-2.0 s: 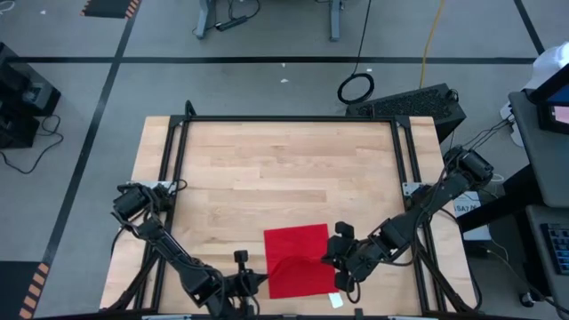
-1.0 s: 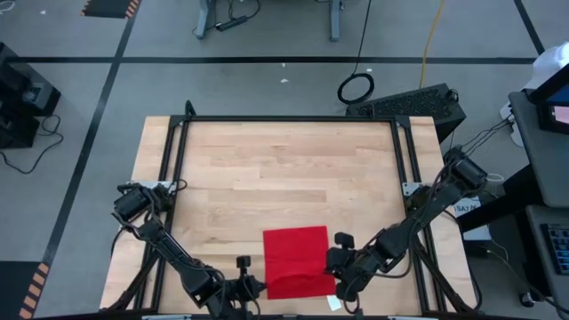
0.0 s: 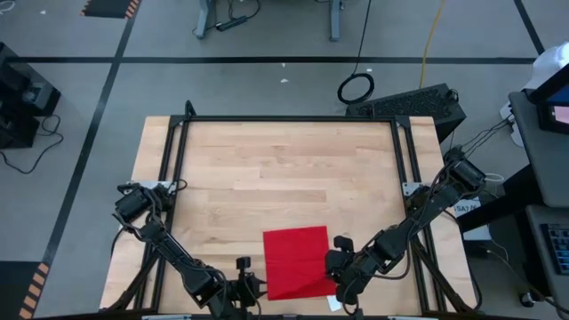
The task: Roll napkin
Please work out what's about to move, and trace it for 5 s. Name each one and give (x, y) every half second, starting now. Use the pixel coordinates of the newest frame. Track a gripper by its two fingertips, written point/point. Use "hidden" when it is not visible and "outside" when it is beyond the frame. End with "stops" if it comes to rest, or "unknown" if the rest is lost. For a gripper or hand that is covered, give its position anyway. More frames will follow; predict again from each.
red cloth napkin: (299, 263) (299, 263) (299, 263) (298, 262) (294, 256) (288, 245) (282, 234) (278, 227) stops
robot's left gripper: (267, 284)/(267, 292) (267, 282)/(268, 291) (275, 264)/(277, 272) (273, 243)/(275, 251) (272, 232)/(273, 240) (277, 222)/(278, 229) (264, 198)/(265, 204) (269, 200)/(270, 208) (264, 255)/(264, 262) (260, 260)/(259, 268) (265, 239)/(265, 247)
robot's right gripper: (325, 279)/(325, 275) (327, 287)/(327, 273) (313, 283)/(312, 272) (296, 253)/(296, 253) (292, 239)/(292, 238) (293, 224)/(293, 224) (290, 202)/(290, 202) (285, 213)/(285, 213) (291, 233)/(291, 233) (290, 233)/(290, 232) (283, 250)/(283, 250)

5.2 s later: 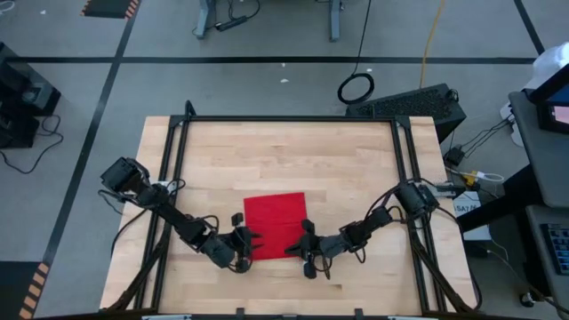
red cloth napkin: (276, 226) (279, 222) (278, 221) (277, 220) (276, 218) (275, 216) (275, 213) stops
robot's left gripper: (262, 237)/(263, 245) (254, 222)/(255, 229) (259, 215)/(260, 223) (256, 227)/(257, 235) (250, 205)/(251, 212) (252, 197)/(252, 204) (257, 218)/(257, 226) (264, 233)/(263, 241) (259, 242)/(258, 250) (258, 243)/(255, 251) (266, 248)/(260, 261)
robot's right gripper: (284, 251)/(284, 251) (284, 254)/(284, 254) (288, 242)/(288, 241) (289, 212)/(289, 211) (292, 210)/(292, 210) (283, 201)/(283, 200) (292, 206)/(292, 206) (293, 210)/(293, 209) (289, 214)/(289, 214) (287, 240)/(287, 239) (288, 242)/(288, 241)

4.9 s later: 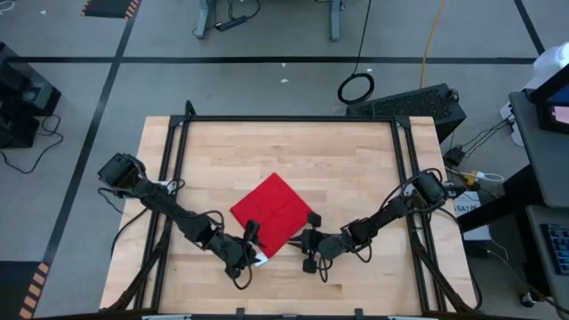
red cloth napkin: (271, 214) (271, 214) (271, 214) (272, 213) (273, 211) (277, 208) (280, 207) stops
robot's left gripper: (266, 248)/(260, 261) (266, 249)/(261, 261) (268, 247)/(262, 257) (269, 242)/(263, 253) (268, 244)/(267, 246) (276, 243)/(276, 243) (281, 239)/(281, 239) (281, 240)/(281, 240) (281, 241)/(280, 241) (281, 239)/(280, 244) (255, 221)/(253, 232)

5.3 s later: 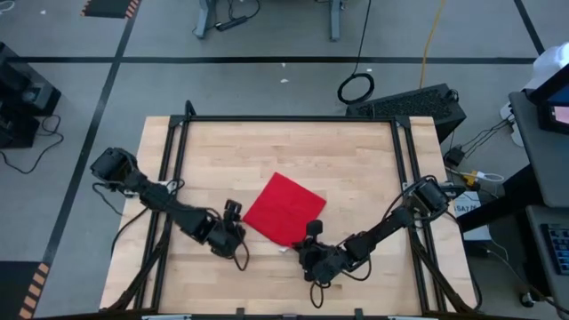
red cloth napkin: (284, 210) (286, 212) (286, 212) (285, 215) (276, 227) (273, 240) (275, 236) (279, 227) (282, 218) (281, 226) (276, 242)
robot's left gripper: (243, 221)/(239, 231) (247, 217)/(243, 224) (248, 216)/(242, 222) (247, 219)/(246, 220) (240, 238)/(239, 238) (238, 260)/(238, 260) (243, 246)/(243, 246) (245, 251)/(245, 251) (246, 235)/(246, 235) (249, 231)/(249, 231) (246, 257)/(246, 257)
robot's right gripper: (292, 245)/(292, 244) (291, 248)/(291, 247) (291, 248)/(291, 247) (291, 248)/(291, 247) (291, 253)/(291, 253) (294, 260)/(294, 260) (295, 251)/(295, 251) (296, 254)/(296, 253) (300, 241)/(300, 241) (300, 239)/(301, 238) (297, 259)/(297, 258)

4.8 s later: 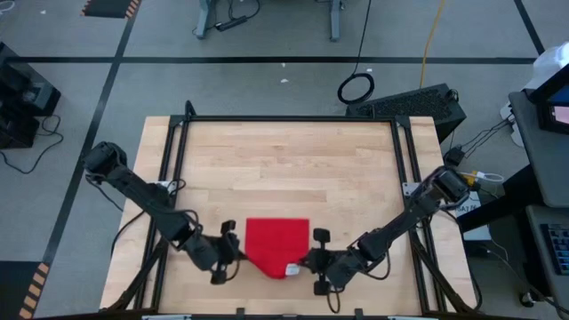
red cloth napkin: (276, 245) (275, 238) (273, 232) (273, 229) (273, 228) (273, 228) (273, 228) (272, 226) stops
robot's left gripper: (247, 258)/(247, 258) (242, 232)/(242, 232) (244, 220)/(244, 220) (245, 216)/(245, 216) (245, 214)/(245, 215) (243, 212)/(245, 219) (232, 217)/(234, 224) (236, 212)/(238, 219) (242, 209)/(243, 215) (239, 220)/(239, 226) (238, 215)/(239, 222)
robot's right gripper: (297, 261)/(297, 261) (296, 239)/(296, 238) (296, 229)/(296, 229) (296, 225)/(296, 224) (295, 222)/(297, 217) (296, 218)/(299, 210) (310, 233)/(312, 227) (305, 222)/(305, 222) (298, 215)/(298, 215) (301, 213)/(301, 213) (307, 219)/(307, 219)

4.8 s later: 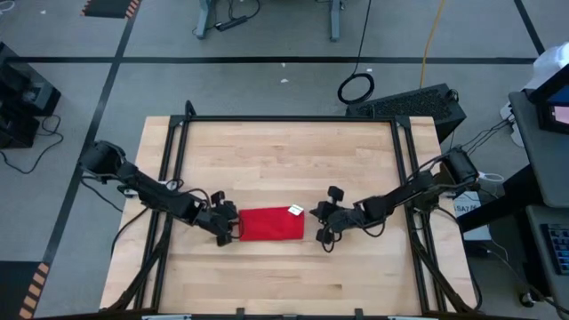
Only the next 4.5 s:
red cloth napkin: (271, 224) (274, 220) (262, 220) (259, 220) (263, 222) (267, 219) (269, 215) (269, 213) (271, 214) (275, 215)
robot's left gripper: (237, 216)/(238, 223) (244, 206)/(245, 213) (238, 198)/(240, 204) (233, 210)/(235, 216) (249, 235)/(249, 242) (248, 226)/(249, 233) (249, 214)/(248, 220) (251, 225)/(250, 232) (249, 218)/(249, 224) (262, 205)/(261, 212)
robot's right gripper: (309, 212)/(309, 212) (298, 222)/(298, 222) (284, 227)/(284, 227) (286, 228)/(286, 228) (295, 225)/(295, 225) (296, 228)/(296, 228) (301, 241)/(301, 241) (296, 221)/(296, 221) (297, 223)/(297, 223) (298, 231)/(298, 231)

